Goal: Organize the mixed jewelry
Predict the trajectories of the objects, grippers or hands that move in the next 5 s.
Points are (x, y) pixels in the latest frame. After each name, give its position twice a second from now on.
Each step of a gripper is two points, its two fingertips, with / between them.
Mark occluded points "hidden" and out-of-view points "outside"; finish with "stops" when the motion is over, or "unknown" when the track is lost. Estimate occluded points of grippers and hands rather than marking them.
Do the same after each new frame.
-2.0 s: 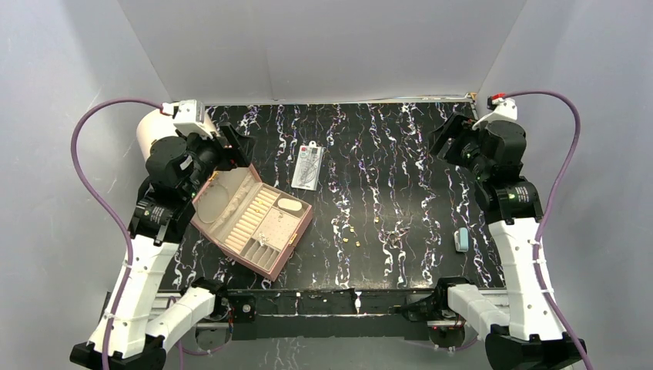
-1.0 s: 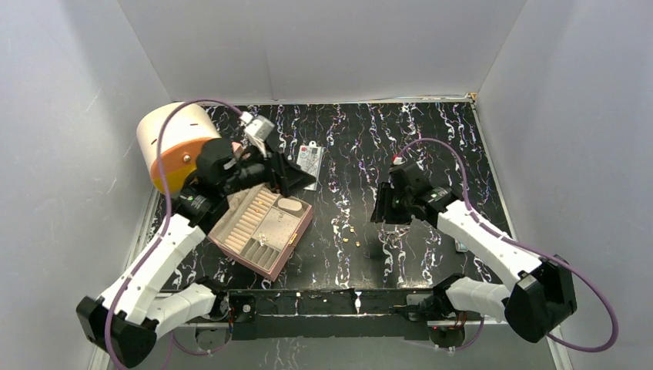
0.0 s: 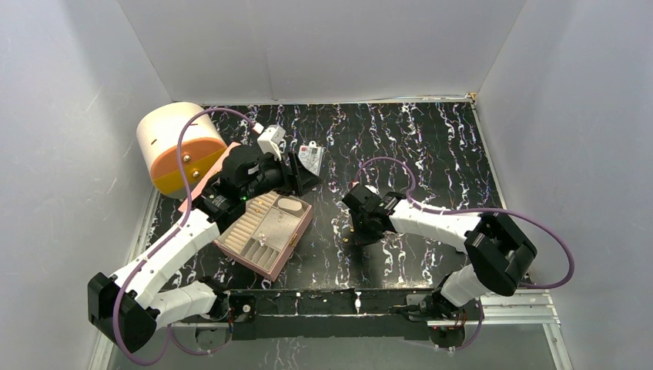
small gold earring: hidden hidden hidden hidden (330, 192) (326, 187) (325, 185) (325, 185) (325, 185) (323, 186) (316, 185)
robot's left gripper: (307, 177)/(322, 179) (307, 177)/(321, 179) (306, 176)/(322, 178) (304, 184)/(322, 185) (304, 189)/(319, 189) (317, 187)/(326, 184) (323, 184)/(327, 182) (324, 184)/(326, 182) (325, 183)/(326, 182) (324, 184)/(325, 183) (314, 185)/(316, 184)
robot's right gripper: (358, 244)/(362, 243) (357, 243)/(360, 243) (359, 242)/(359, 242) (349, 226)/(349, 226) (337, 198)/(337, 198) (326, 186)/(326, 186) (325, 183)/(325, 183) (325, 183)/(325, 183) (325, 184)/(325, 184) (325, 185)/(325, 186) (329, 184)/(331, 189)

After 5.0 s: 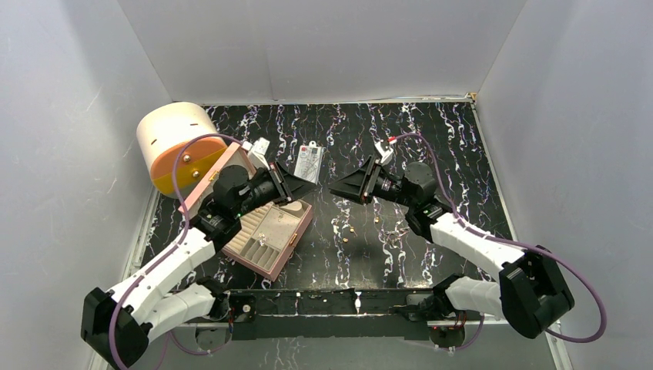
robot's left gripper: (314, 185)/(316, 184) (277, 197)/(280, 197) (259, 220)/(263, 220) (268, 219)/(272, 219) (273, 222)/(276, 222) (267, 222)/(271, 222) stops
robot's right gripper: (329, 184)/(331, 189) (338, 204)/(344, 208) (351, 249)/(358, 253) (348, 259)/(355, 262) stops

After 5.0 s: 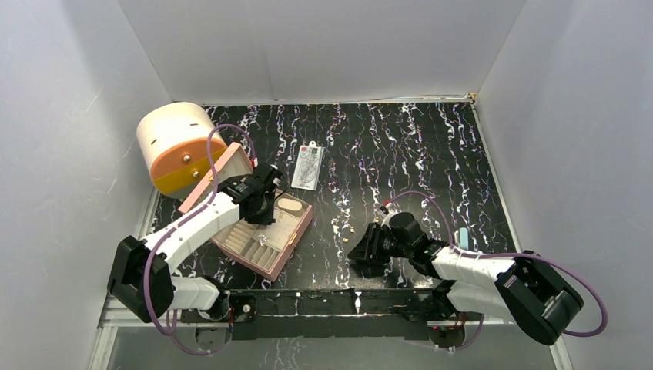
robot's left gripper: (263, 222)/(267, 222) (263, 222)/(268, 222) (263, 221)/(270, 222) (266, 221)/(273, 221) (265, 218)/(274, 218) (258, 188)/(280, 187) (253, 205)/(274, 206) (259, 209)/(277, 211) (271, 203)/(290, 205) (277, 201)/(296, 201) (278, 201)/(297, 201)
robot's right gripper: (349, 255)/(356, 257) (349, 254)/(356, 257) (349, 254)/(357, 257) (350, 253)/(358, 256) (350, 250)/(358, 252) (358, 231)/(369, 233) (359, 227)/(371, 228) (348, 226)/(359, 226) (342, 239)/(350, 238) stops

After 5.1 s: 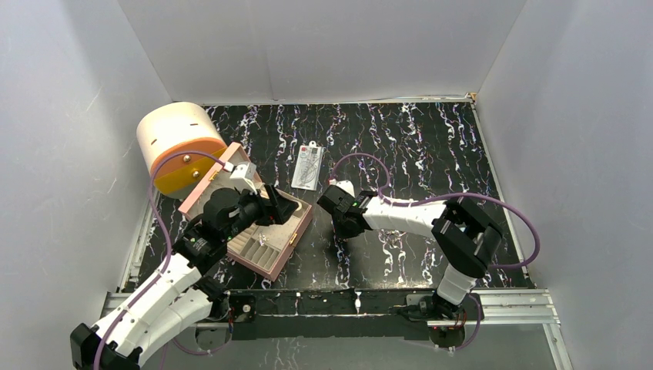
robot's left gripper: (278, 202)/(297, 203) (278, 203)/(298, 204) (279, 204)/(298, 204) (297, 203)/(310, 206) (312, 204)/(323, 210) (322, 210)/(331, 216) (326, 211)/(333, 215) stops
robot's right gripper: (342, 236)/(345, 236) (344, 236)/(344, 236) (338, 218)/(338, 218) (331, 206)/(331, 206) (330, 207)/(330, 207) (330, 210)/(330, 210) (329, 212)/(329, 212) (329, 212)/(329, 212) (330, 213)/(330, 213) (331, 213)/(331, 213) (334, 208)/(335, 219)

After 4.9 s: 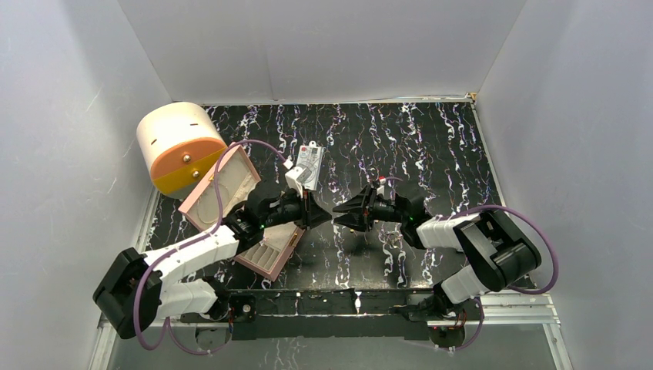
small gold earring: (332, 217) hidden hidden hidden hidden hidden hidden hidden (265, 228) stops
robot's left gripper: (330, 215)/(332, 216) (318, 210)/(320, 211) (287, 220)/(290, 221) (270, 221)/(273, 223) (267, 220)/(270, 222) (264, 219)/(267, 221) (267, 217)/(271, 219) (264, 224)/(268, 226) stops
robot's right gripper: (333, 209)/(334, 218) (343, 209)/(346, 221) (349, 218)/(353, 229) stops

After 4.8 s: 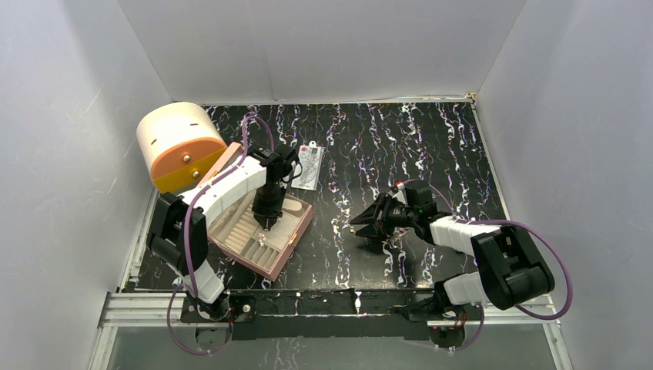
robot's left gripper: (265, 228)/(269, 228) (265, 228)/(268, 229) (265, 225)/(269, 226) (264, 227)/(268, 228) (266, 227)/(269, 228) (265, 227)/(269, 228) (263, 227)/(269, 228) (267, 206)/(276, 208) (257, 191)/(277, 195) (242, 195)/(266, 198) (247, 200)/(269, 201)
robot's right gripper: (351, 222)/(356, 232) (351, 222)/(356, 232) (351, 222)/(356, 232) (351, 222)/(356, 232) (351, 222)/(356, 232) (351, 222)/(356, 232) (351, 222)/(356, 232) (355, 221)/(362, 231) (369, 201)/(381, 207) (363, 223)/(375, 224) (344, 224)/(358, 223)

